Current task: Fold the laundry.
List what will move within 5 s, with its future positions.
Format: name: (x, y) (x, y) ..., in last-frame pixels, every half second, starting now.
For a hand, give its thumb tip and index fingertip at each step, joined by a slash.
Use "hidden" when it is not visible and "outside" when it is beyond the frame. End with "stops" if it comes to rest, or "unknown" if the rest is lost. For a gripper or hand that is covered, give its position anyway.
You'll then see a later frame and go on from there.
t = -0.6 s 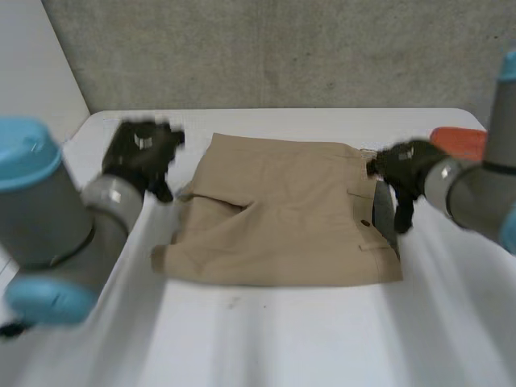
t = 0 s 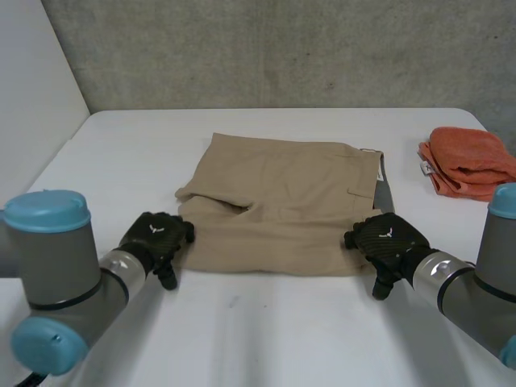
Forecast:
khaki shorts: (281, 208) (285, 200) (288, 210) (288, 243) (288, 220) (286, 220) (292, 222) (335, 229) (290, 234) stops
left black-gloved robot hand: (171, 286)/(190, 238) (177, 255)/(192, 218) (176, 255)/(192, 224) (175, 272)/(198, 239) (198, 195)/(209, 161) (195, 214)/(207, 157) (191, 229)/(204, 153) (189, 223)/(202, 146) (197, 181)/(206, 95) (213, 184)/(231, 96) (228, 187)/(255, 97)
right black-gloved robot hand: (379, 296)/(348, 244) (391, 262)/(366, 223) (407, 252)/(384, 225) (405, 263)/(379, 236) (376, 210)/(362, 183) (386, 236)/(373, 204) (405, 247)/(390, 213) (457, 198)/(435, 169) (285, 255)/(236, 193) (306, 261)/(266, 193) (327, 267)/(297, 192)

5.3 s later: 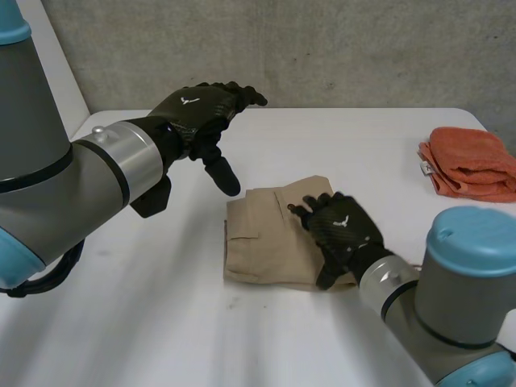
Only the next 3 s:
khaki shorts: (290, 236) (290, 236) (289, 230) (292, 218) (381, 179) (465, 81) (476, 145)
left black-gloved robot hand: (234, 192)/(264, 102) (235, 198)/(264, 110) (235, 202)/(265, 113) (238, 203)/(268, 114) (237, 205)/(267, 119) (236, 205)/(262, 120) (237, 207)/(262, 124)
right black-gloved robot hand: (322, 285)/(290, 207) (311, 290)/(284, 224) (314, 273)/(290, 215) (316, 246)/(297, 208) (405, 193)/(389, 160) (492, 94)/(482, 54) (498, 166)/(493, 132)

